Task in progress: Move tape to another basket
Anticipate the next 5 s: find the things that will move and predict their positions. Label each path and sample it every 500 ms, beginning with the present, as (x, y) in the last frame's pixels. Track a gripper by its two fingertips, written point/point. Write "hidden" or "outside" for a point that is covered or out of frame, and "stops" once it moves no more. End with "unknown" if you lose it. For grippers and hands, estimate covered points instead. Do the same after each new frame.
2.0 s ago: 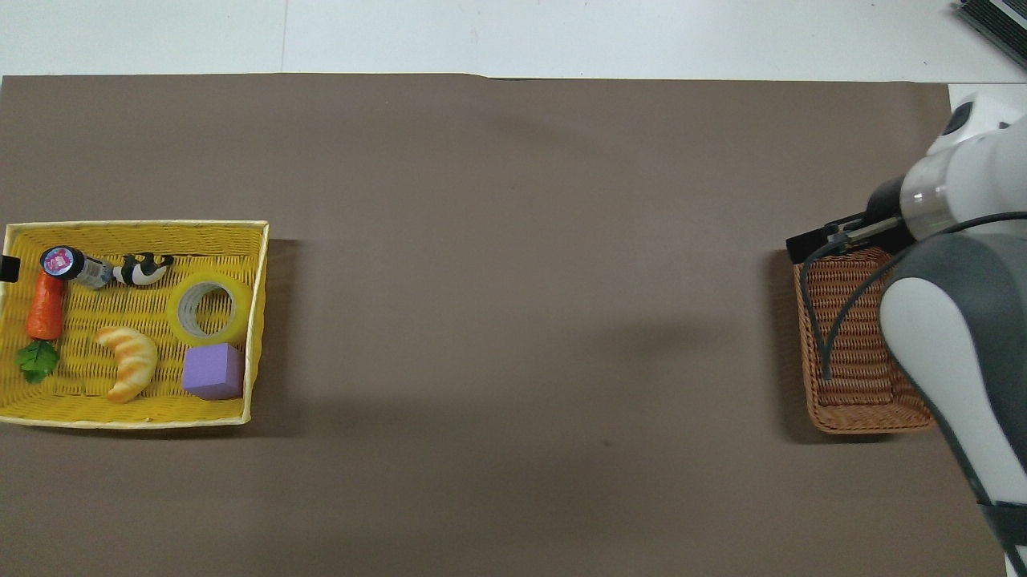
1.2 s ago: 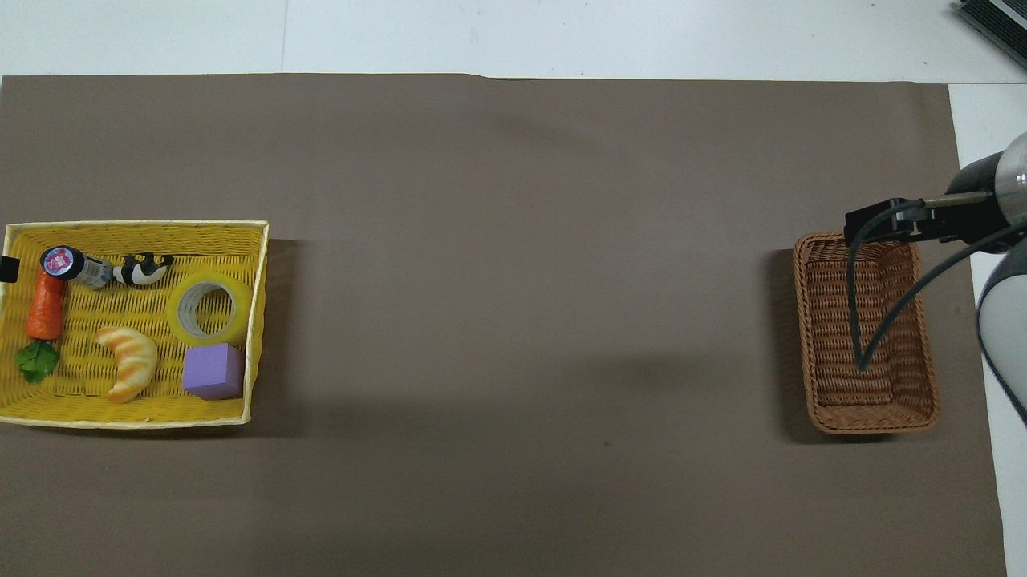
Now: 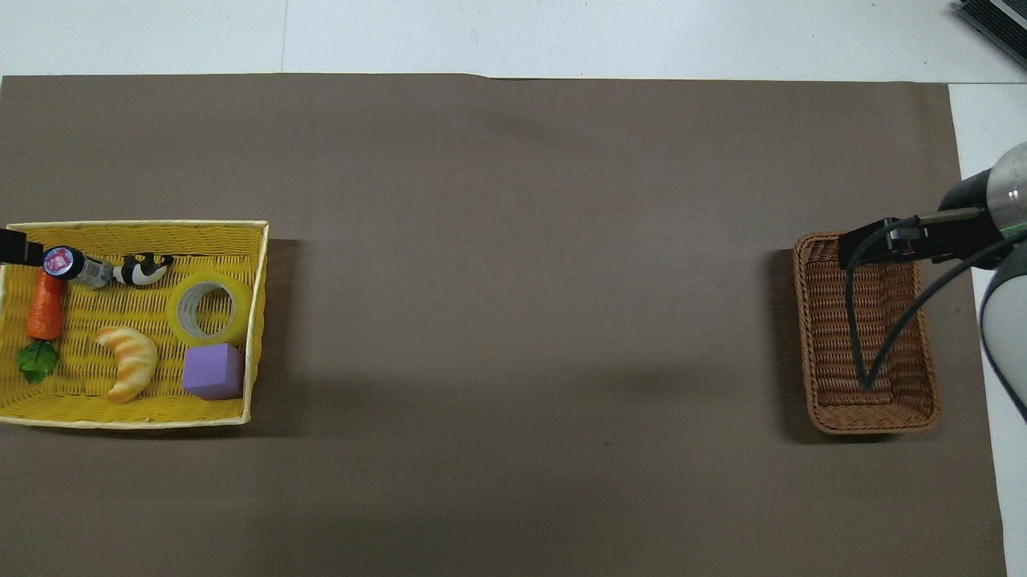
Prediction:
yellow tape roll: (209, 308) (209, 308) (209, 308) (209, 308) (209, 308) (209, 303) (195, 288) (267, 288) (357, 296) (471, 309) (517, 316)
robot's left gripper: (39, 249)/outside (119, 250)/(42, 244) (166, 274)/(100, 268) (196, 295)/(137, 288) (189, 300)/(169, 298) (185, 296)/(171, 294) (167, 279)/(152, 277) (283, 284)/(269, 284) (393, 297)/(379, 299) (473, 313)/(460, 316) (499, 317)/(485, 320)
robot's right gripper: (931, 253)/(846, 258) (918, 254)/(836, 259) (898, 252)/(824, 259) (855, 264)/(789, 268) (795, 264)/(736, 266) (752, 275)/(698, 279) (705, 277)/(660, 279) (671, 275)/(632, 273) (633, 288)/(590, 288) (585, 305)/(539, 310) (579, 305)/(533, 308)

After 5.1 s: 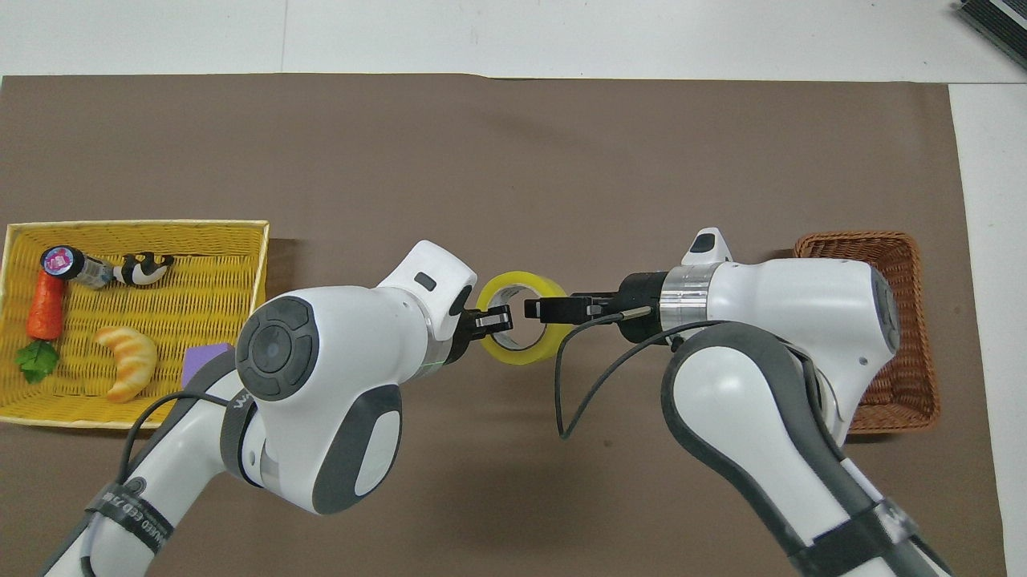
yellow tape roll: (523, 317) (529, 310) (533, 302) (537, 306) (583, 320) (679, 319) (792, 311) (897, 318) (905, 334) (876, 340) (881, 344)
robot's left gripper: (502, 315)/(488, 317) (509, 309)/(495, 312) (519, 293)/(475, 304) (474, 276)/(412, 293) (377, 274)/(310, 280) (240, 242)/(168, 240) (125, 236)/(32, 226) (83, 243)/outside stops
robot's right gripper: (580, 303)/(535, 305) (549, 300)/(537, 299) (544, 293)/(544, 293) (543, 296)/(543, 296) (578, 317)/(578, 317) (694, 312)/(694, 312) (802, 311)/(802, 311) (910, 323)/(910, 323) (905, 341)/(904, 340) (894, 351)/(876, 348) (932, 336)/(874, 328)

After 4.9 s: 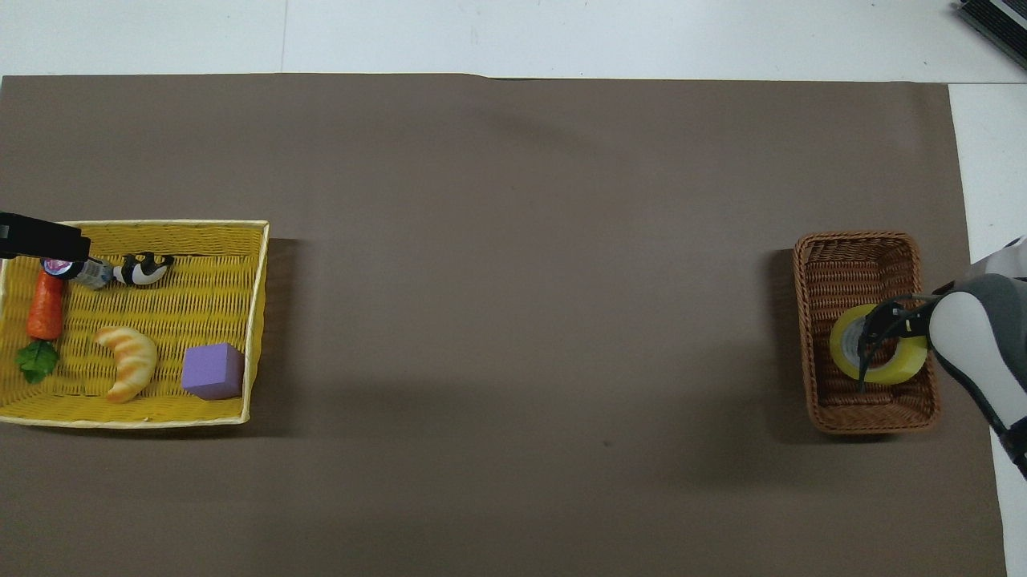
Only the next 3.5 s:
robot's left gripper: (86, 244)/outside (88, 245)/outside (87, 246)/outside (87, 248)/outside (83, 269)/outside (76, 268)/outside (74, 267)/outside unknown
robot's right gripper: (921, 343)/(870, 336) (955, 309)/(889, 302) (931, 260)/(860, 258) (915, 239)/(836, 238) (977, 271)/(886, 269) (981, 283)/(888, 281) (980, 283)/(888, 281) unknown

